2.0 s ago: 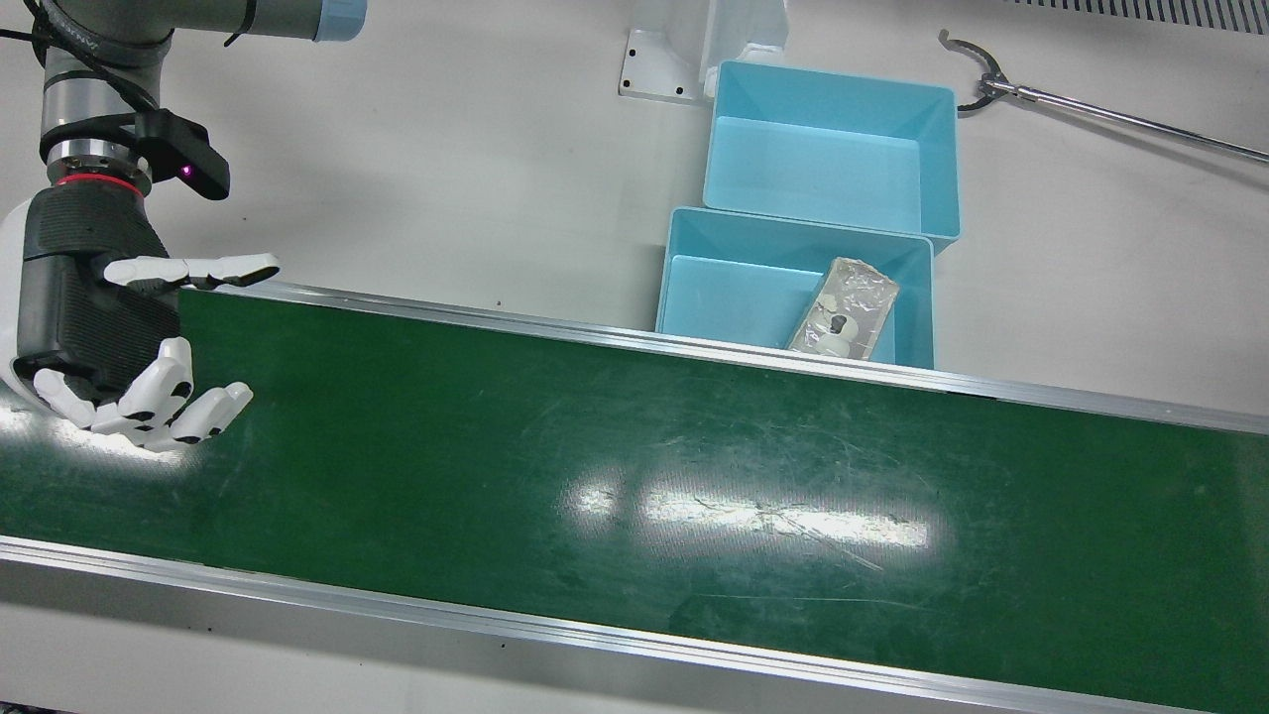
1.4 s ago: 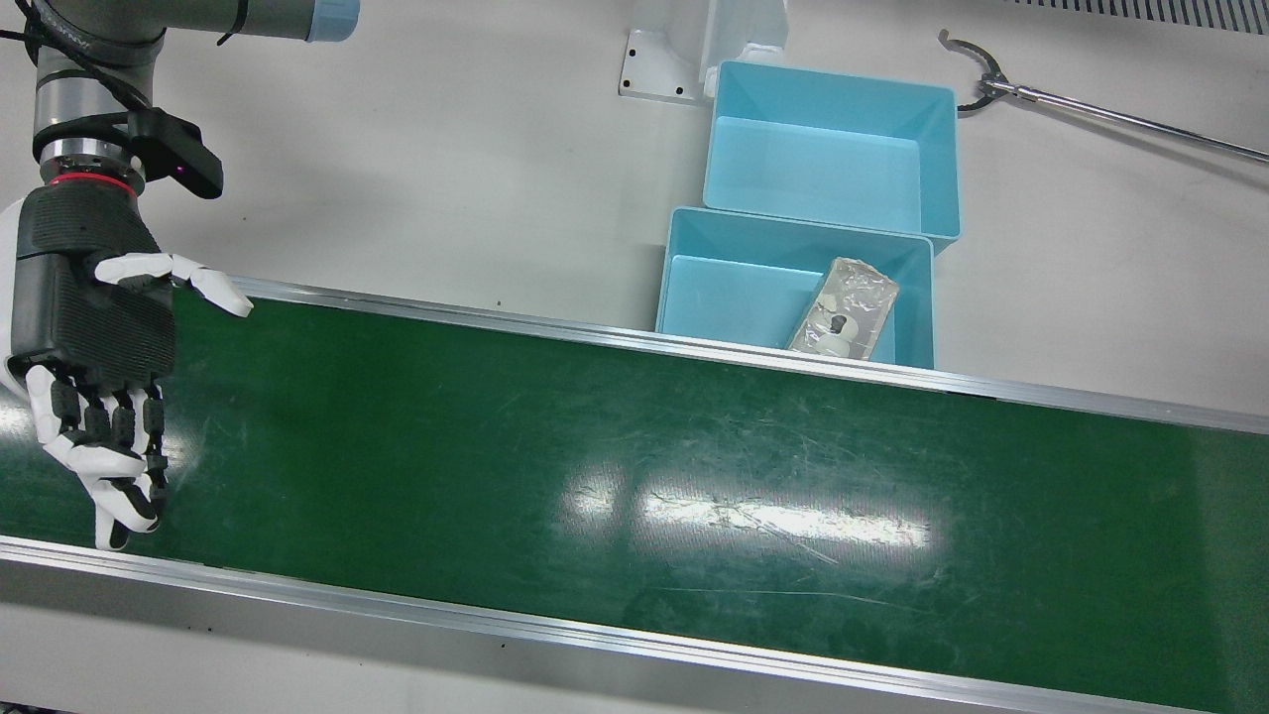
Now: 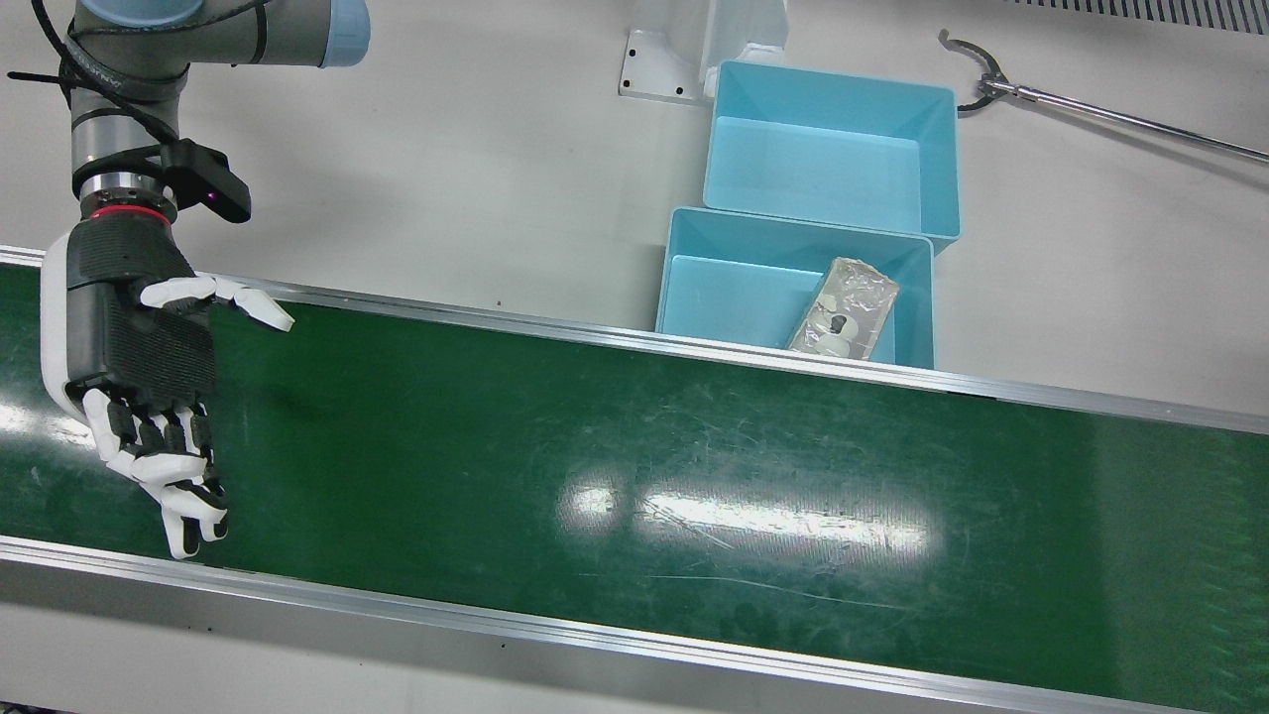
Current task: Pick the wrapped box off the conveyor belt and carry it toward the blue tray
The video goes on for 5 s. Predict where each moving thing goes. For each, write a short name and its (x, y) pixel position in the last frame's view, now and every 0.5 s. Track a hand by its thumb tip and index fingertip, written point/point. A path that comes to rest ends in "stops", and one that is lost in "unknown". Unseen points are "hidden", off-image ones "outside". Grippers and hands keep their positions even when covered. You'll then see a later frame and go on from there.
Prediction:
plastic-wrapped white box: hidden hidden hidden hidden hidden hidden hidden (1250, 572) (1235, 566) (1220, 559) (1204, 552)
five-fingered robot hand: (289, 323)/(204, 468) (277, 270)/(207, 449) (264, 217)/(210, 430) (274, 235)/(212, 421) (289, 271)/(213, 415) (287, 292)/(213, 409) (273, 301)/(212, 402) (265, 307)/(211, 397) (281, 293)/(218, 398) (298, 280)/(224, 398) (299, 252)/(231, 397)

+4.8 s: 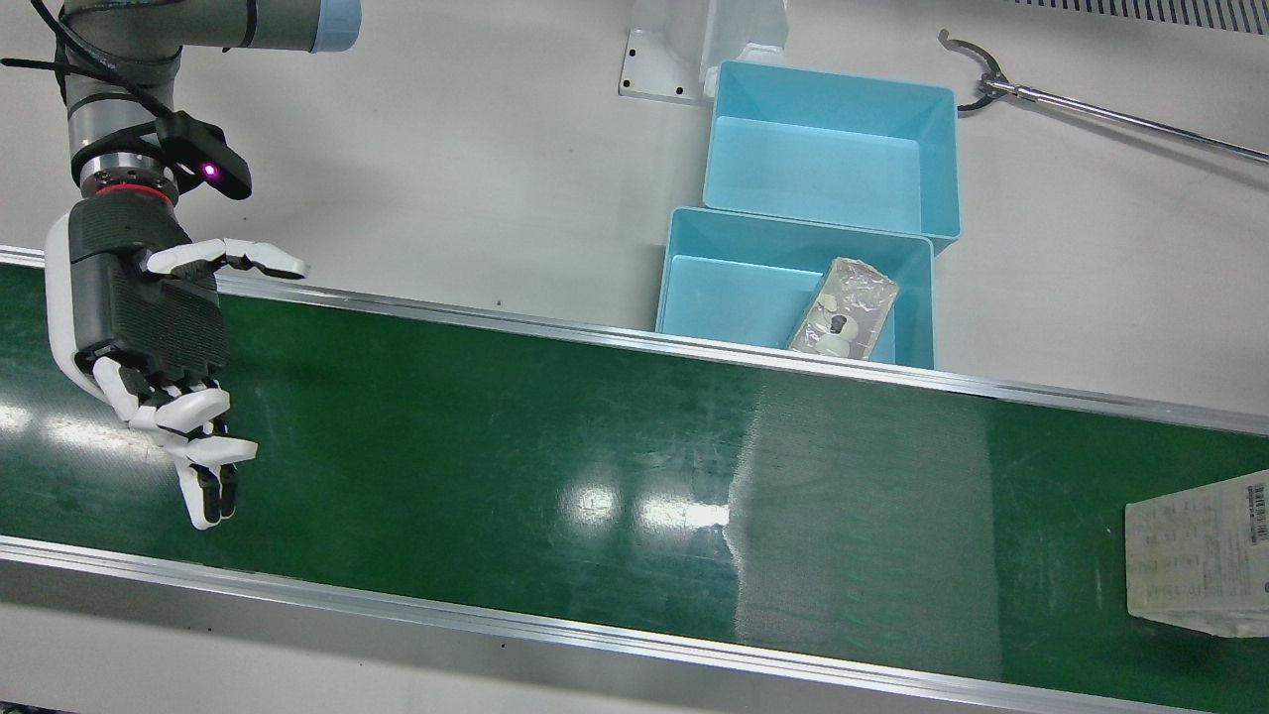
plastic-wrapped white box: (1212, 555) (1192, 548) (1168, 541) (1139, 535) (1108, 528) (1066, 522) (1024, 515) (981, 509) (939, 503) (896, 497) (853, 491)
five-fingered robot hand: (307, 272)/(228, 399) (286, 223)/(237, 394) (274, 197)/(240, 391) (274, 202)/(237, 392) (273, 207)/(234, 393) (272, 209)/(231, 393) (276, 212)/(235, 393) (287, 217)/(248, 393) (299, 241)/(259, 402) (314, 294)/(266, 425) (328, 346)/(274, 448)

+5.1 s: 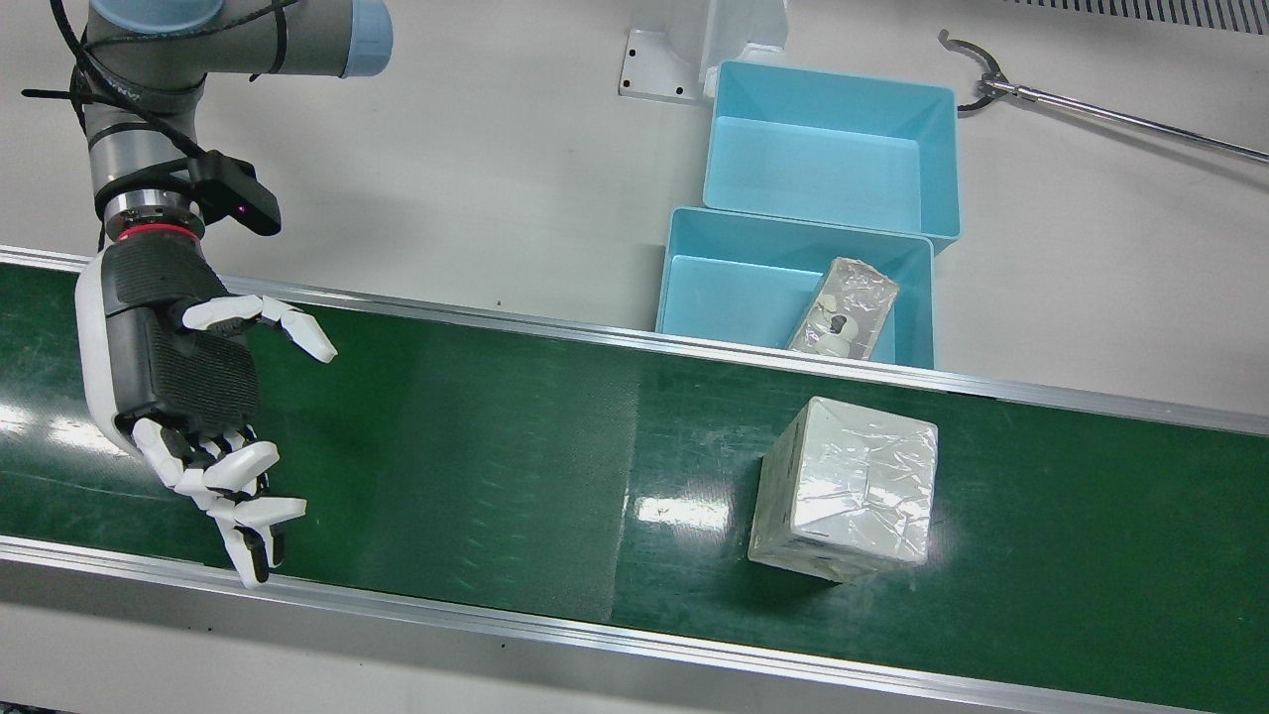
plastic-wrapped white box: (845, 490) (801, 484) (757, 478) (714, 472) (669, 465) (620, 458) (573, 452) (529, 446) (485, 440) (444, 434) (409, 427)
five-fingered robot hand: (331, 357)/(276, 452) (355, 338)/(300, 465) (379, 319)/(324, 477) (394, 317)/(340, 480) (398, 324)/(345, 478) stops

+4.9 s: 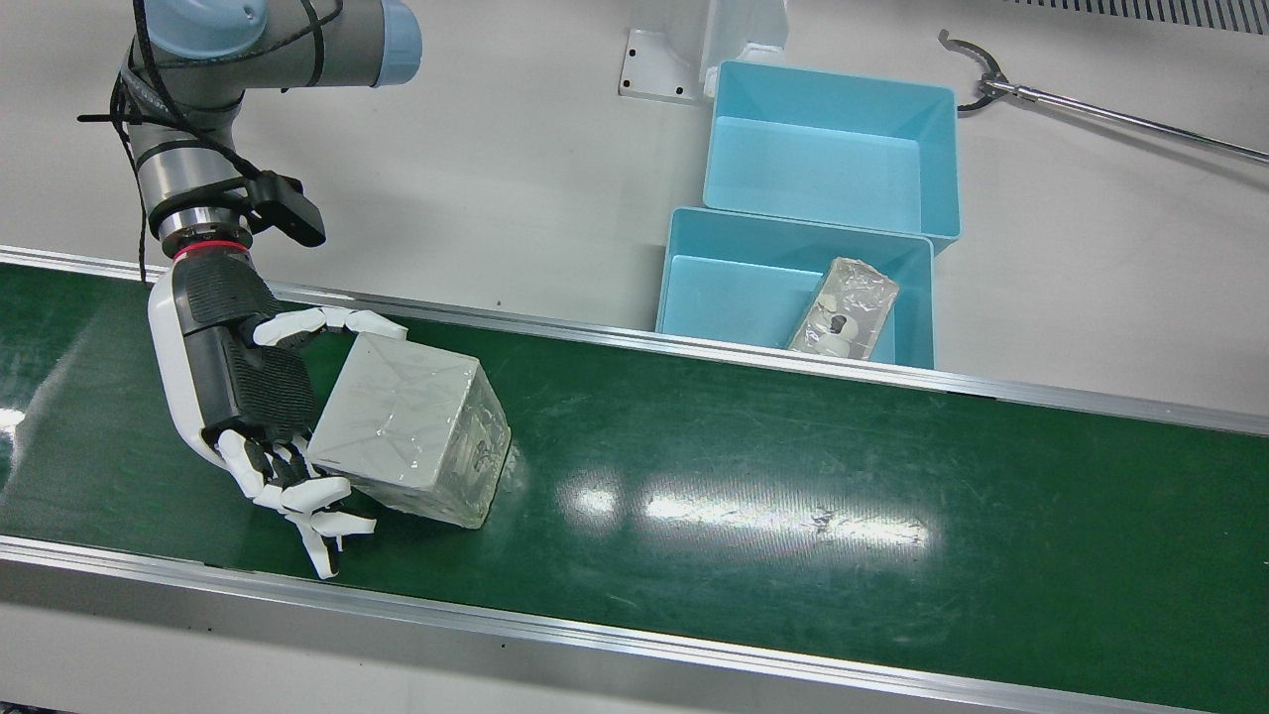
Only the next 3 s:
plastic-wrapped white box: (412, 430) (398, 416) (383, 401) (418, 334) (499, 247) (626, 210) (752, 174)
five-fingered robot hand: (404, 333)/(349, 486) (385, 318)/(340, 464) (365, 303)/(331, 441) (385, 239)/(372, 381) (449, 156)/(462, 302) (581, 131)/(609, 258) (713, 106)/(756, 213)

